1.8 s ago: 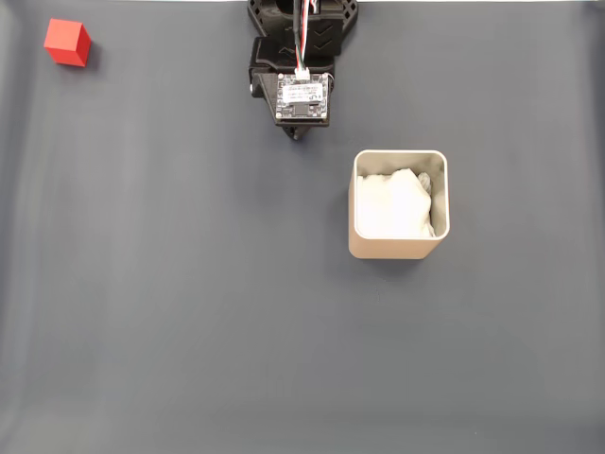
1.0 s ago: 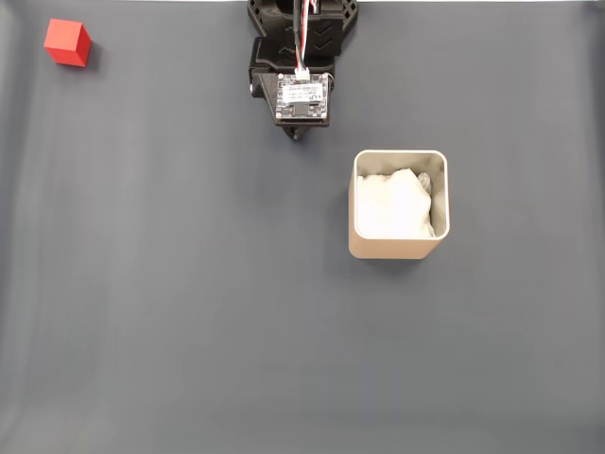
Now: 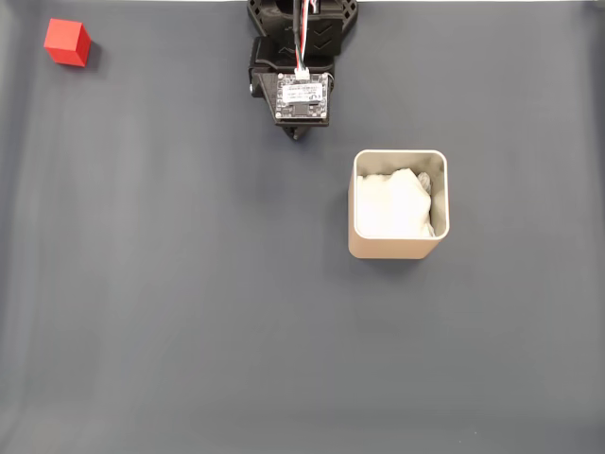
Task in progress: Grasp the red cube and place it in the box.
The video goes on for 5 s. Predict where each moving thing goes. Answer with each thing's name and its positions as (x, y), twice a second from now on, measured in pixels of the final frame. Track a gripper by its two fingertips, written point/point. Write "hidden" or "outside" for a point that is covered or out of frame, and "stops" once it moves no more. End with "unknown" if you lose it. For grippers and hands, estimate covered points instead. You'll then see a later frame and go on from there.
black robot gripper: (293, 139)/(298, 139) (293, 139)/(298, 139) (293, 139)/(298, 139) (295, 138)/(300, 138) (292, 174)/(300, 176) (279, 183)/(286, 184) (196, 159)/(202, 162) (114, 136)/(118, 140) (50, 106)/(53, 110) (22, 66)/(22, 71) (16, 33)/(14, 37)

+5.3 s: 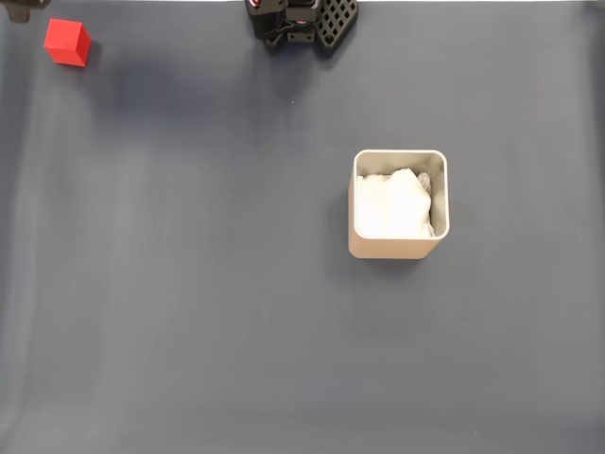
black robot gripper: (21, 17)/(19, 21) (51, 3)/(48, 7) (63, 12)/(59, 8) (66, 5)/(43, 36) (70, 2)/(33, 61) (78, 11)/(46, 74) (78, 19)/(42, 75) (76, 23)/(41, 73) (76, 24)/(45, 78) (77, 25)/(49, 80) (75, 24)/(63, 64)

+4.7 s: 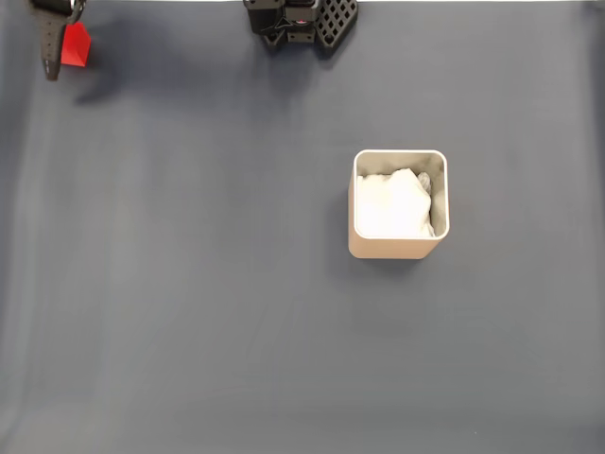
red cube: (67, 43) (70, 36) (73, 39) (67, 77) (58, 120) (97, 174) (191, 210) (288, 186) (358, 169) (382, 163) (385, 172)
black robot gripper: (77, 26)/(52, 78) (75, 23)/(70, 55) (77, 26)/(76, 58) (69, 61)/(76, 95) (58, 101)/(74, 138) (89, 150)/(124, 187) (172, 187)/(223, 216) (267, 175)/(316, 184) (334, 166)/(383, 161) (357, 163)/(406, 154) (361, 171)/(409, 162)

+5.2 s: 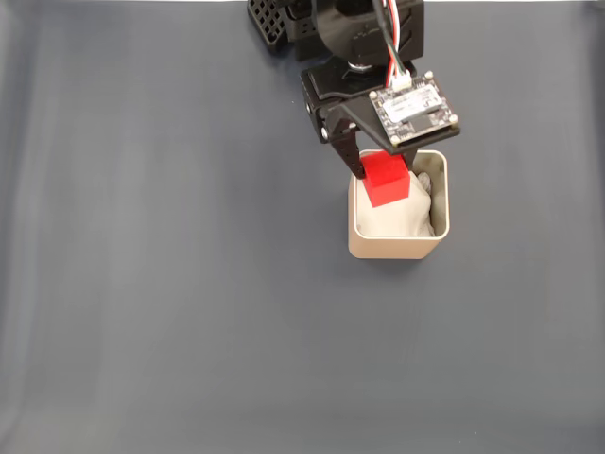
red cube: (385, 178) (391, 181) (392, 182) (391, 200) (391, 218) stops
black robot gripper: (361, 177)/(408, 168) (368, 182)/(415, 170) (369, 182)/(416, 171) (367, 185)/(446, 147) (366, 188)/(477, 122) (342, 190)/(430, 138) (313, 191)/(364, 164) (283, 193)/(298, 190) (281, 181)/(288, 182) (286, 165)/(292, 167) (291, 149)/(297, 151)

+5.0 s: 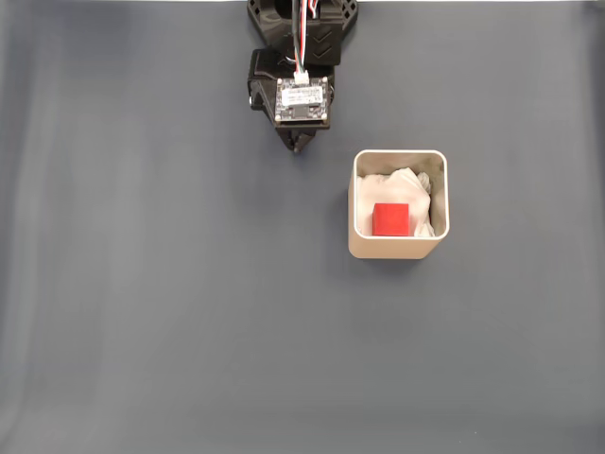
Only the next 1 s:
black robot gripper: (291, 149)/(297, 151) (297, 141)/(302, 142) (299, 138)/(304, 138)

